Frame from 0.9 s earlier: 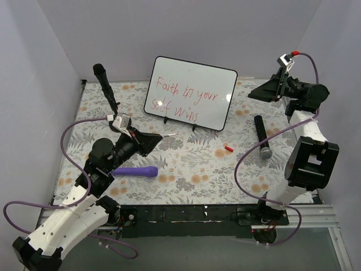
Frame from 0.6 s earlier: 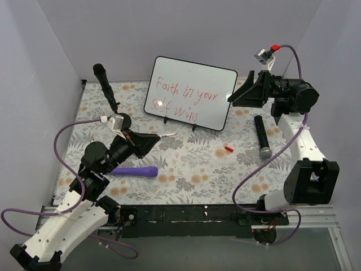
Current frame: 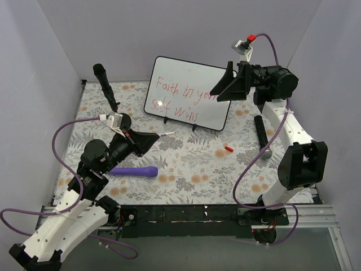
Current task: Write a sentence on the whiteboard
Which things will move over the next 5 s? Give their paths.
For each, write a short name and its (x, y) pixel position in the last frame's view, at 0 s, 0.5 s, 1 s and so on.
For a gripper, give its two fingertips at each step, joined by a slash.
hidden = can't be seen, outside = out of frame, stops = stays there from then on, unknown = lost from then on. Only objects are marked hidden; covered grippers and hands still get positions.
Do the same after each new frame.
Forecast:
white marker pen: (161, 135) (160, 133) (162, 137) (161, 141) (161, 144) (162, 148) (169, 153) (178, 156) (188, 155) (193, 155) (193, 156)
red marker cap: (229, 149) (229, 149) (229, 149) (229, 149) (229, 149) (229, 150) (228, 153) (220, 155) (211, 158) stops
robot's left gripper: (157, 134)/(158, 134) (157, 132)/(158, 132) (159, 135)/(160, 136) (158, 144)/(159, 144) (160, 145)/(161, 146) (160, 146)/(161, 147) (165, 152)/(166, 152) (175, 154)/(176, 154) (186, 153)/(186, 153) (191, 154)/(192, 154) (191, 154)/(192, 154)
robot's right gripper: (216, 98)/(210, 92) (215, 58)/(224, 34) (225, 147)/(234, 132) (230, 147)/(235, 140) (228, 151)/(232, 145) (228, 150)/(230, 147) (229, 153)/(229, 151) (219, 154)/(220, 152) (210, 158)/(209, 156) stops

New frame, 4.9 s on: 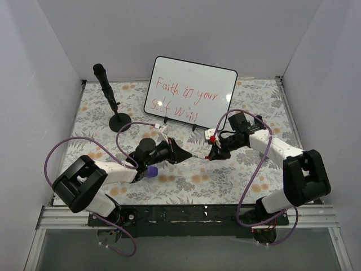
white marker pen: (193, 156) (193, 155) (193, 154) (193, 154) (193, 154) (196, 153) (201, 153) (209, 156) (210, 159) (202, 163) (200, 167)
red marker cap: (209, 158) (209, 158) (209, 158) (209, 158) (209, 158) (210, 157) (213, 157) (220, 160) (219, 162) (214, 164) (213, 164)
robot's left gripper: (191, 154)/(192, 154) (191, 153)/(191, 153) (191, 152)/(191, 153) (191, 153)/(191, 153) (191, 153)/(192, 153) (193, 153)/(194, 153) (201, 153)/(202, 153) (209, 156)/(210, 156) (209, 157)/(210, 158) (202, 161)/(205, 162) (186, 146)/(197, 148)
robot's right gripper: (208, 159)/(208, 156) (208, 159)/(208, 157) (208, 159)/(208, 157) (208, 159)/(208, 157) (208, 158)/(208, 156) (206, 158)/(206, 156) (210, 157)/(210, 155) (212, 159)/(213, 157) (210, 159)/(211, 152) (217, 147)/(219, 134) (232, 148)/(236, 135)

